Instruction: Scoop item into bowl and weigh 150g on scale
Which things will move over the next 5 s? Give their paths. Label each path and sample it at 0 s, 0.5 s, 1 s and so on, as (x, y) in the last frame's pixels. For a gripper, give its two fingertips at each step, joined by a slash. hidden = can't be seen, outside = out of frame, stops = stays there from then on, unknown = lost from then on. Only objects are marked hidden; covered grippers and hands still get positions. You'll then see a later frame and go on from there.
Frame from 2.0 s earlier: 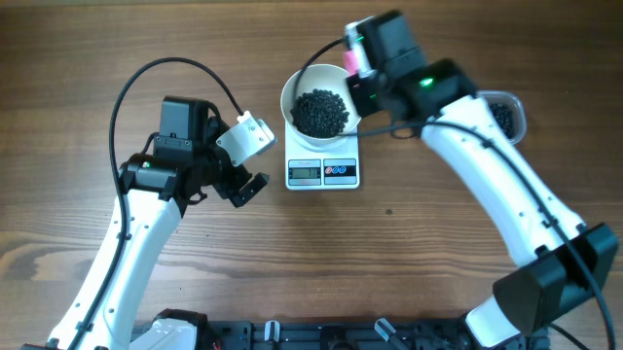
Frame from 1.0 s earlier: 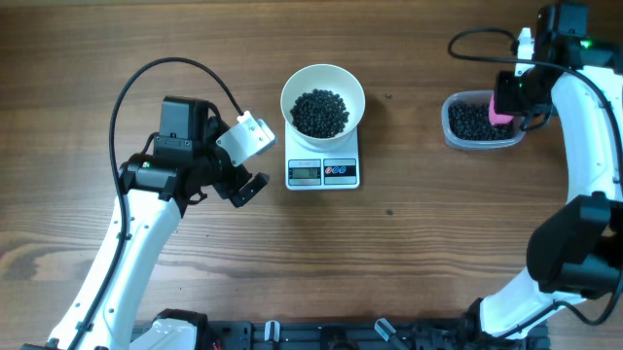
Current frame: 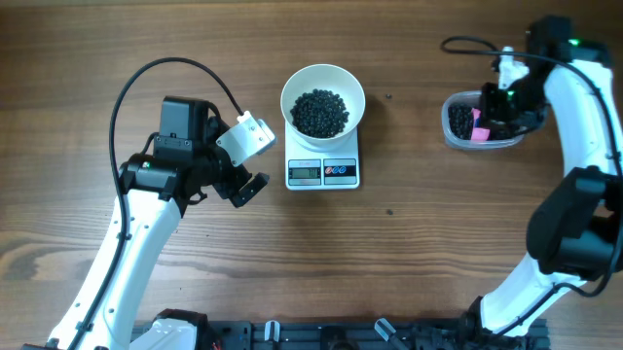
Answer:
pink scoop with blue handle: (483, 124) (485, 120) (483, 122) (498, 120) (492, 104) (423, 60) (359, 77) (339, 78) (344, 62) stops
robot's right gripper: (481, 125)/(482, 125) (498, 120)/(499, 120) (489, 126)/(490, 126) (520, 129)/(520, 129) (519, 116)/(519, 116) (448, 72)/(448, 72) (367, 83)/(368, 83) (346, 79)/(347, 78) (349, 78)/(350, 78) stops

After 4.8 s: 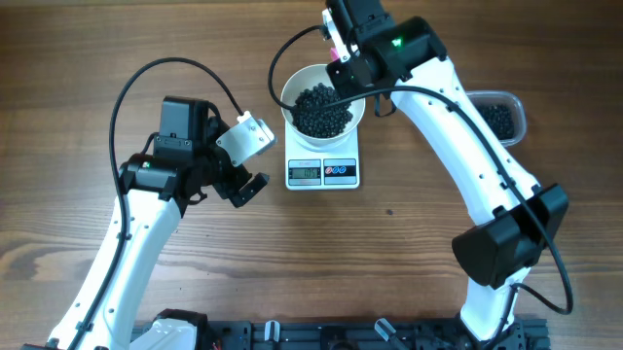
pink scoop with blue handle: (343, 58) hidden (504, 124) (498, 126) (480, 129) (483, 125) (476, 123) (490, 120) (494, 110) (461, 94) (404, 74)
robot's right gripper: (353, 75)/(353, 75) (408, 68)/(409, 68) (500, 110)/(502, 110) (498, 126)/(499, 126) (471, 135)/(473, 135) (485, 134)/(486, 134) (477, 132)/(478, 132) (504, 131)/(505, 131) (514, 129)/(514, 129) (506, 110)/(506, 110) (421, 81)/(421, 81)

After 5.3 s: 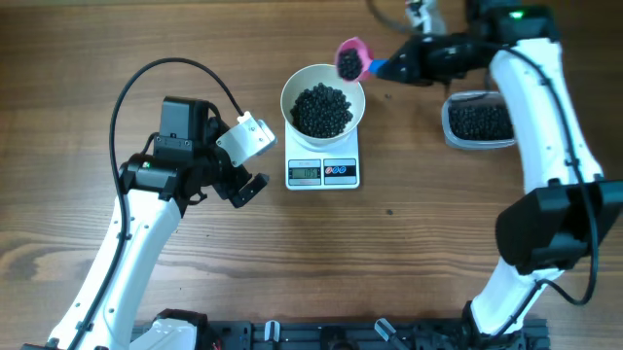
pink scoop with blue handle: (358, 60) (335, 78) (329, 74) (376, 76) (455, 82) (501, 101) (488, 114) (476, 120) (472, 122) (484, 117) (481, 97)
robot's right gripper: (378, 75)/(378, 75) (348, 90)/(349, 90) (350, 88)/(351, 87) (353, 86)/(354, 85) (460, 61)/(461, 61) (509, 114)/(510, 115) (493, 126)/(494, 126) (478, 134)/(479, 134) (470, 131)/(471, 131) (505, 129)/(505, 130) (507, 117)/(507, 118)

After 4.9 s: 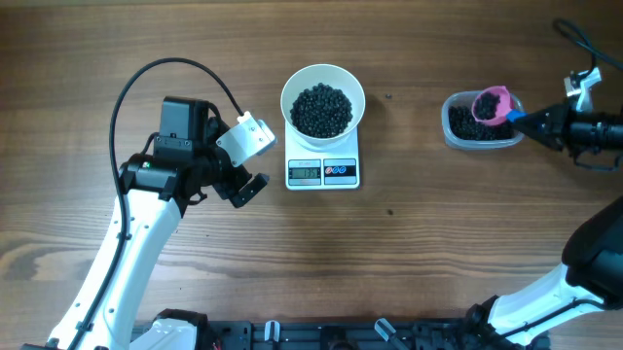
pink scoop with blue handle: (497, 107) (417, 59) (351, 88) hidden hidden (476, 54) (477, 61) (359, 46) (331, 63) (331, 85) (322, 94)
robot's right gripper: (515, 123)/(515, 123) (437, 76)/(437, 76) (355, 100)/(356, 100) (350, 95)/(351, 94) (357, 87)/(358, 86) (494, 81)/(495, 81) (500, 68)/(501, 68) (354, 49)/(355, 49) (332, 85)/(333, 85) (344, 100)/(345, 100) (336, 110)/(336, 110)

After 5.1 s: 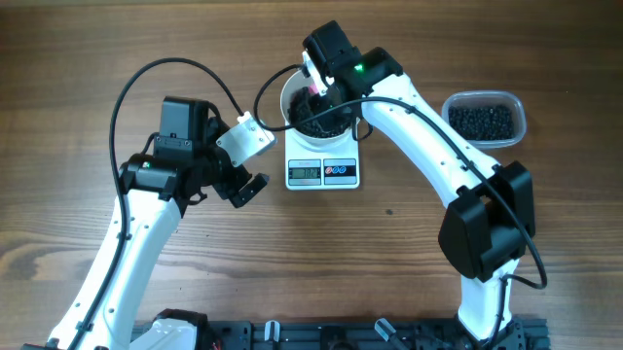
pink scoop with blue handle: (320, 96) (313, 99) (326, 75) (360, 77) (431, 85) (486, 101) (498, 114) (432, 65) (335, 56) (311, 84) (314, 94)
robot's right gripper: (330, 113)/(331, 112) (328, 108)/(329, 108) (343, 85)/(344, 85) (356, 85)/(357, 85) (432, 86)/(432, 86) (507, 113)/(508, 114) (494, 119)/(495, 119) (440, 75)/(441, 75) (329, 71)/(330, 71) (325, 104)/(326, 104) (325, 110)/(326, 110)

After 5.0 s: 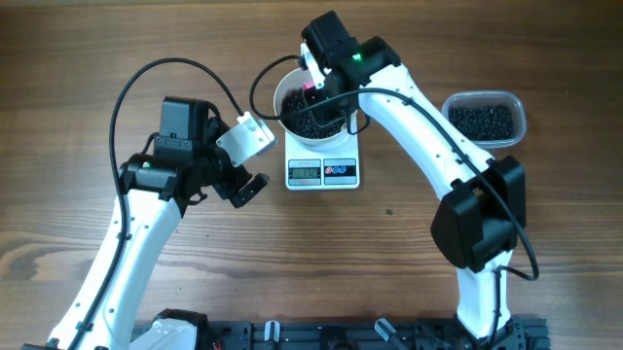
pink scoop with blue handle: (314, 94) (305, 99) (324, 81) (322, 80) (320, 76) (317, 69) (319, 66) (321, 65) (322, 64) (359, 64) (404, 63)
robot's right gripper: (325, 110)/(326, 110) (318, 107)/(319, 107) (338, 91)/(338, 90) (336, 91)/(337, 91) (331, 90)/(332, 90) (331, 87)/(332, 86) (334, 84)/(335, 83) (334, 83)/(335, 83) (336, 84)/(337, 84) (338, 81)/(338, 81) (372, 70)/(373, 70)

